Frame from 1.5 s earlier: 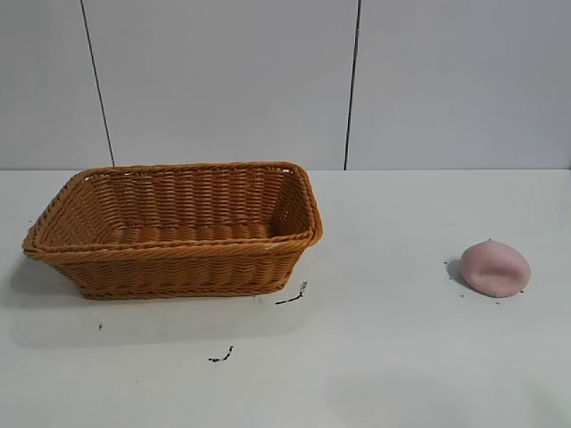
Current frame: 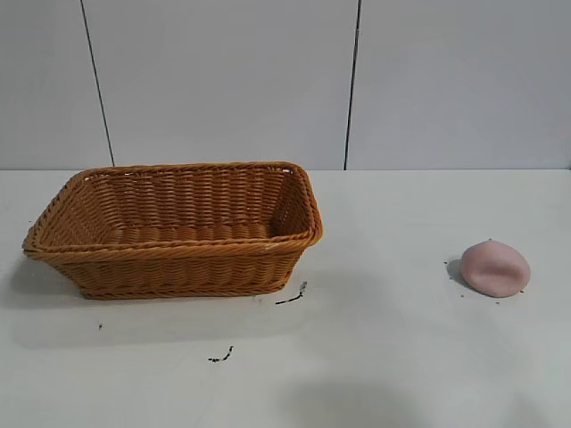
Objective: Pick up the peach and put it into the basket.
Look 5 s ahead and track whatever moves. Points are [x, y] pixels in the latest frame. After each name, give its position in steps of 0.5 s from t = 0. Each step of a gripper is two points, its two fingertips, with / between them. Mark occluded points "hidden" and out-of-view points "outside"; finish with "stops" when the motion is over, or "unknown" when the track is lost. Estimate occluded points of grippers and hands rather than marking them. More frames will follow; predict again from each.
pink peach: [495, 268] [495, 268] [495, 268] [495, 268] [497, 264] [499, 212] [444, 81] [294, 80] [206, 159] [202, 212] [201, 226]
black robot gripper: outside outside [492, 208]/[565, 209] [463, 246]/[547, 248] [467, 262]/[522, 261] [485, 215]/[501, 207] [431, 85]/[447, 77] [283, 84]/[298, 76] [185, 148]/[216, 140] [161, 165]/[227, 156] [185, 87]/[262, 83]

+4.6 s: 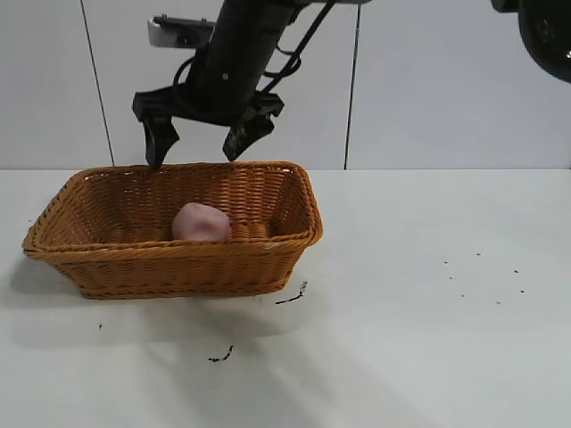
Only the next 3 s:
black robot gripper: [154, 170]/[230, 160] [225, 77]/[301, 75] [390, 72]/[460, 75] [435, 55]/[509, 60] outside outside outside

